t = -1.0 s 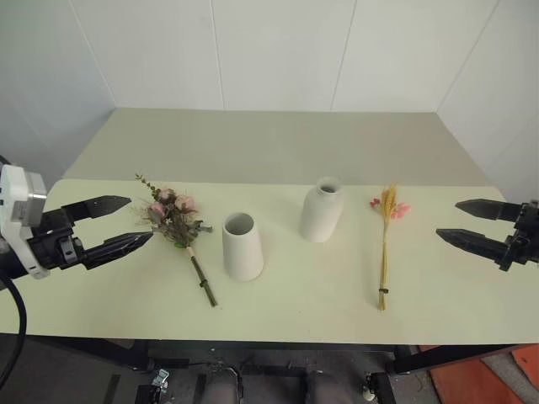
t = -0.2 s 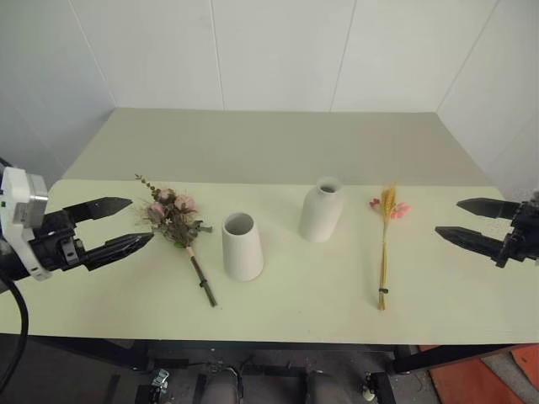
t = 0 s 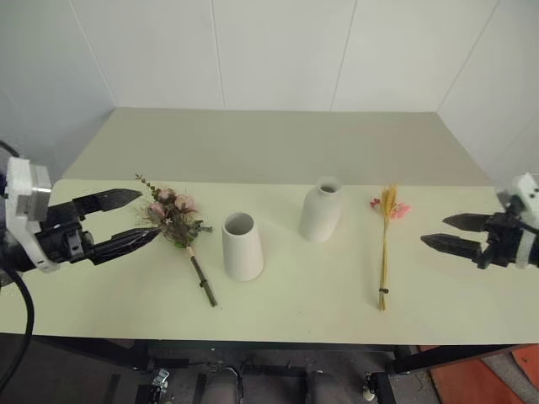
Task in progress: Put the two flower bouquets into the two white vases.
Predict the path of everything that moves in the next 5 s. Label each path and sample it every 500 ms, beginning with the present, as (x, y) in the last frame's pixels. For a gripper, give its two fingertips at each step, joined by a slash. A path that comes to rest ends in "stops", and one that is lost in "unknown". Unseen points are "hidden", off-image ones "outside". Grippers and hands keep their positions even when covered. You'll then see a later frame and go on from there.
yellow wheat bouquet with pink petals: (387, 234) (387, 234) (389, 234) (377, 168) (359, 85) (349, 64) (339, 105) (332, 128) (327, 127) (324, 126) (335, 130)
pink rose bouquet: (179, 229) (179, 229) (175, 230) (173, 230) (171, 230) (170, 231) (168, 231) (168, 231) (168, 231) (168, 231) (175, 229)
left gripper: (142, 194)/(162, 229) (173, 178)/(185, 217) (178, 181)/(187, 221) (177, 182)/(187, 221) (176, 183)/(187, 222) (175, 184)/(186, 223) (173, 185)/(185, 223) (169, 192)/(181, 225) (157, 219)/(168, 232) (178, 254)/(185, 253) (198, 246)/(205, 245)
right gripper: (442, 221)/(420, 237) (377, 247)/(371, 246) (385, 248)/(380, 247) (371, 182)/(367, 182) (352, 101)/(347, 101) (342, 83)/(334, 82) (333, 129)/(321, 130) (333, 160)/(314, 170) (349, 176)/(335, 206) (359, 190)/(356, 232) (359, 199)/(360, 242)

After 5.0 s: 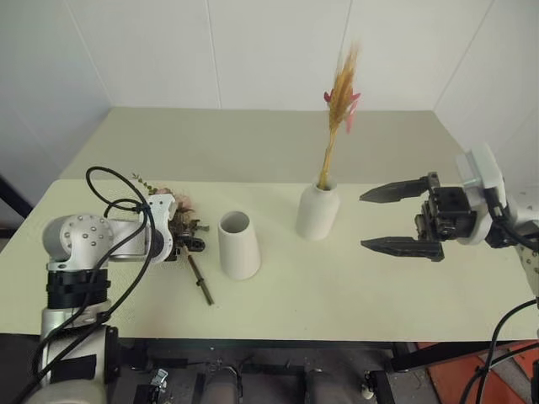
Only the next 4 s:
pink rose bouquet: (175, 229) (173, 227) (187, 149) (200, 72) (229, 91) (237, 126) (232, 153) (226, 156) (225, 155)
left gripper: (198, 246)/(205, 245) (183, 251)/(187, 251) (200, 178)/(204, 179) (216, 106)/(221, 107) (241, 133)/(245, 135) (242, 174)/(247, 177) (219, 184)/(253, 198) (193, 195)/(220, 224) (155, 210)/(166, 255)
right gripper: (359, 199)/(360, 242) (360, 199)/(361, 244) (366, 203)/(369, 247) (373, 207)/(376, 250) (375, 208)/(377, 252) (375, 207)/(376, 251) (373, 207)/(374, 252) (378, 211)/(379, 254) (390, 215)/(388, 257)

